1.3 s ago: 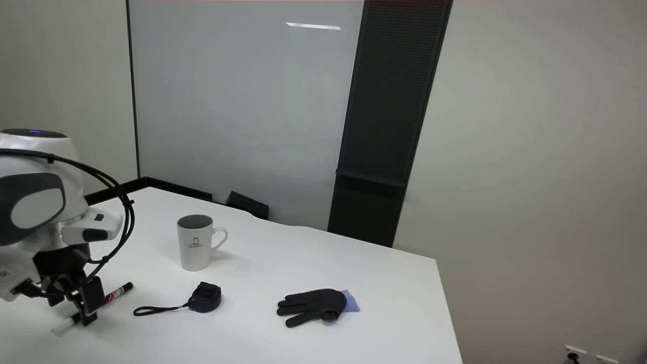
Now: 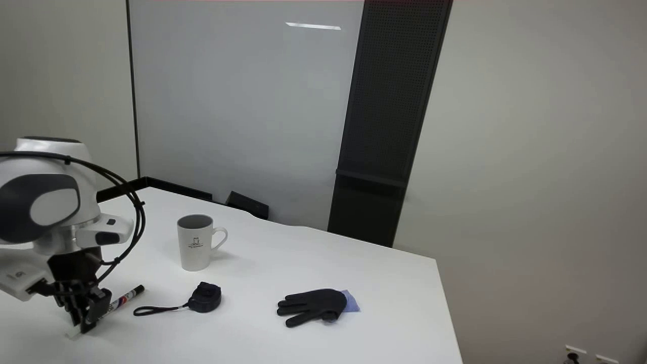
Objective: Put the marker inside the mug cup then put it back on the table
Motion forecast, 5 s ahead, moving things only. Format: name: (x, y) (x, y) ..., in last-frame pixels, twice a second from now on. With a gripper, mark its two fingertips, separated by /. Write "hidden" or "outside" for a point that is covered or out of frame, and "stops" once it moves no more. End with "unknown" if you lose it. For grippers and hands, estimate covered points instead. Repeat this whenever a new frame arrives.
whiteboard marker with black cap: (106, 311) (145, 281) (178, 252) (182, 232) (186, 212) (188, 200) (183, 206) (182, 217) (191, 240) stops
gripper: (90, 330)/(80, 325) (135, 305)/(126, 299) (164, 264)/(159, 258) (174, 240)/(170, 234) (176, 209)/(175, 202) (167, 197)/(167, 190) (159, 200)/(161, 193) (164, 213)/(168, 206) (168, 224)/(174, 211) (186, 219)/(184, 200) (206, 207)/(196, 191)

